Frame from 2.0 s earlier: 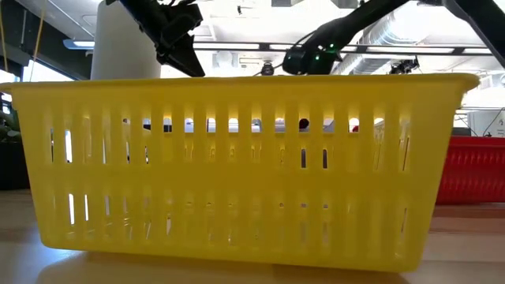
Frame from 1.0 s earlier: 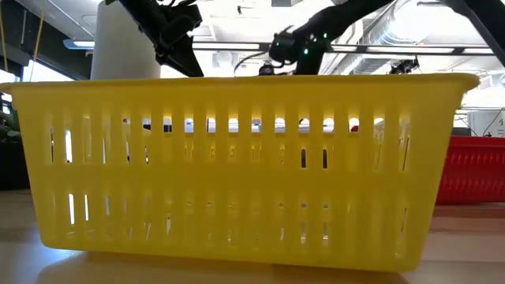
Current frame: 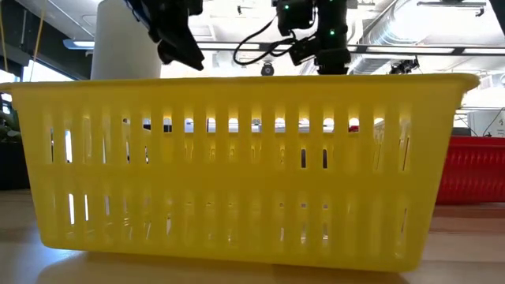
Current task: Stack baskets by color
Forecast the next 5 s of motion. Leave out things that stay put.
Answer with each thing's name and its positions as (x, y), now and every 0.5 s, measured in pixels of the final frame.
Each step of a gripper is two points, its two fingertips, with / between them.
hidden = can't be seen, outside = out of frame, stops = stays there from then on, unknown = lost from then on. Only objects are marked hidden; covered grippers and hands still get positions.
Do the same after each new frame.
yellow slotted basket: (237, 170) (237, 170) (237, 170) (237, 170) (237, 170) (229, 158) (217, 140) (207, 70) (231, 77) (236, 109) (234, 122)
robot's left gripper: (202, 69)/(202, 62) (210, 45)/(208, 35) (226, 71)/(221, 60) (218, 94)/(211, 83) (207, 142)/(197, 134) (207, 152)/(198, 145) (200, 176)/(196, 174) (212, 105)/(212, 104) (219, 87)/(219, 87) (225, 99)/(225, 99) (230, 114)/(230, 114)
robot's right gripper: (332, 105)/(332, 104) (343, 97)/(344, 94) (341, 94)/(343, 91) (334, 94)/(337, 91) stops

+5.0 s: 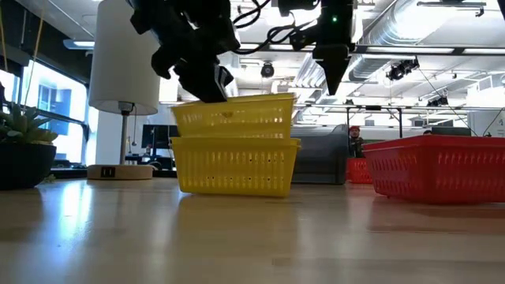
yellow slotted basket: (234, 123) (233, 138) (232, 144) (228, 142) (231, 126) (229, 127) (227, 127) (226, 136) (227, 152) (228, 161) (228, 161)
robot's left gripper: (230, 115)/(230, 115) (230, 118)/(229, 118) (232, 118)/(228, 117) (232, 132)/(231, 132) (232, 127)/(232, 127) (233, 128)/(232, 127) (227, 127)/(226, 127) (225, 134)/(225, 133) (228, 145)/(227, 144) (229, 131)/(227, 129) (204, 114)/(200, 111)
robot's right gripper: (332, 95)/(334, 92) (334, 96)/(336, 94) (337, 96)/(338, 94) (338, 96)/(339, 93) (338, 96)/(339, 93) (338, 96)/(340, 94) (339, 96)/(341, 94) (339, 96)/(341, 94) (342, 95)/(343, 93) (349, 95)/(350, 93) (368, 101)/(366, 97)

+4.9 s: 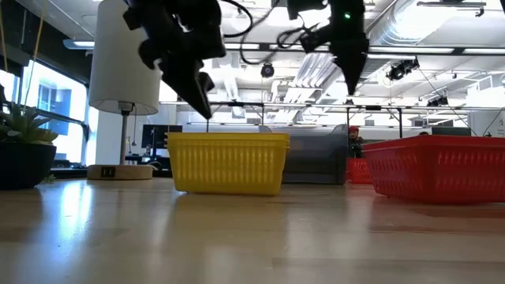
red slotted basket: (379, 170) (379, 170) (379, 170) (379, 170) (379, 170) (379, 170) (379, 170) (381, 168) (384, 163) (387, 159) (407, 130)
robot's left gripper: (210, 118)/(206, 115) (205, 106)/(201, 103) (202, 108)/(197, 105) (201, 108)/(197, 105) (201, 108)/(197, 105) (201, 108)/(197, 105) (201, 108)/(196, 105) (193, 112)/(189, 108) stops
robot's right gripper: (352, 94)/(351, 92) (391, 113)/(388, 109) (374, 121)/(375, 119) (371, 134)/(373, 132) (367, 133)/(368, 131) (370, 134)/(369, 132) (376, 140)/(375, 138) (378, 165)/(377, 161) (377, 166)/(377, 166) (381, 158)/(381, 158) (395, 120)/(395, 120)

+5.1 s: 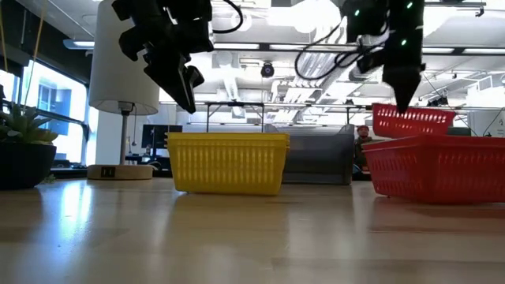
red slotted basket: (412, 123) (424, 112) (427, 103) (424, 96) (435, 102) (446, 121) (449, 139) (447, 150) (444, 161) stops
robot's left gripper: (192, 112)/(188, 109) (193, 112)/(189, 108) (195, 111)/(191, 107) (203, 108)/(200, 105) (203, 109)/(200, 107) (203, 110)/(200, 107) (203, 110)/(200, 107) (201, 110)/(198, 108) (201, 110)/(198, 108) (186, 117)/(182, 115) (170, 132)/(165, 130)
robot's right gripper: (400, 114)/(400, 114) (413, 100)/(413, 100) (418, 89)/(418, 89) (415, 73)/(415, 73) (449, 80)/(449, 80) (463, 103)/(463, 103) (468, 112)/(463, 111) (452, 105)/(438, 99) (448, 88)/(436, 86) (366, 78)/(363, 73) (348, 88)/(350, 83)

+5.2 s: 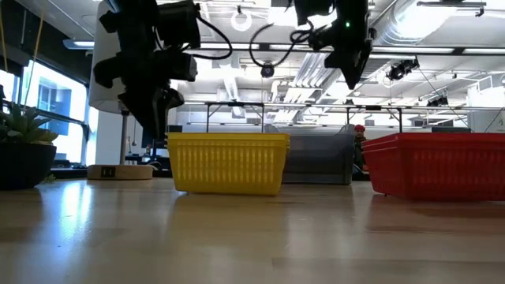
gray plastic bin: (309, 155) (309, 155) (309, 155) (298, 155) (260, 155) (252, 155) stops
robot's left gripper: (163, 139)/(157, 138) (156, 144)/(150, 142) (146, 145)/(139, 144) (147, 131)/(141, 129) (149, 124)/(143, 122) (156, 122)/(150, 119) (163, 120)/(158, 117) (169, 117)/(166, 114) stops
robot's right gripper: (352, 89)/(355, 84) (356, 107)/(362, 104) (359, 126)/(365, 123) (341, 144)/(348, 142) (314, 153)/(321, 152) (307, 153)/(314, 153) (317, 142)/(323, 142) (332, 116)/(336, 116) (361, 105)/(359, 104) (403, 108)/(399, 110) (434, 138)/(428, 143)

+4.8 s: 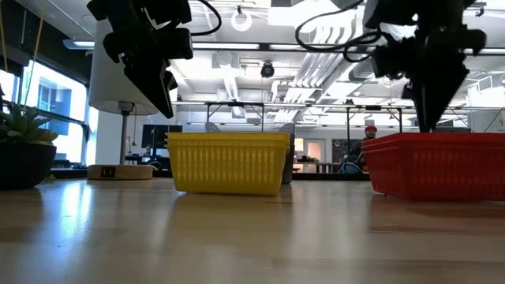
red slotted basket: (443, 163) (443, 163) (421, 164) (400, 165) (384, 166) stops
red slotted basket: (443, 169) (443, 169) (421, 170) (400, 170) (384, 169) stops
robot's left gripper: (171, 117)/(168, 114) (171, 117)/(168, 114) (171, 116)/(168, 113) (172, 116)/(168, 113) (172, 116)/(168, 113) (172, 116)/(168, 113) (172, 114)/(167, 112) (177, 83)/(171, 76) (174, 68)/(167, 59) (131, 42)/(118, 30) (112, 66)/(99, 56)
robot's right gripper: (428, 125)/(423, 130) (434, 155)/(431, 160) (410, 184)/(411, 184) (385, 180)/(388, 178) (376, 177)/(379, 174) (378, 175)/(380, 172) (379, 171)/(380, 167) (371, 136)/(374, 137) (334, 70)/(334, 76) (333, 28)/(329, 36) (362, 12)/(358, 18)

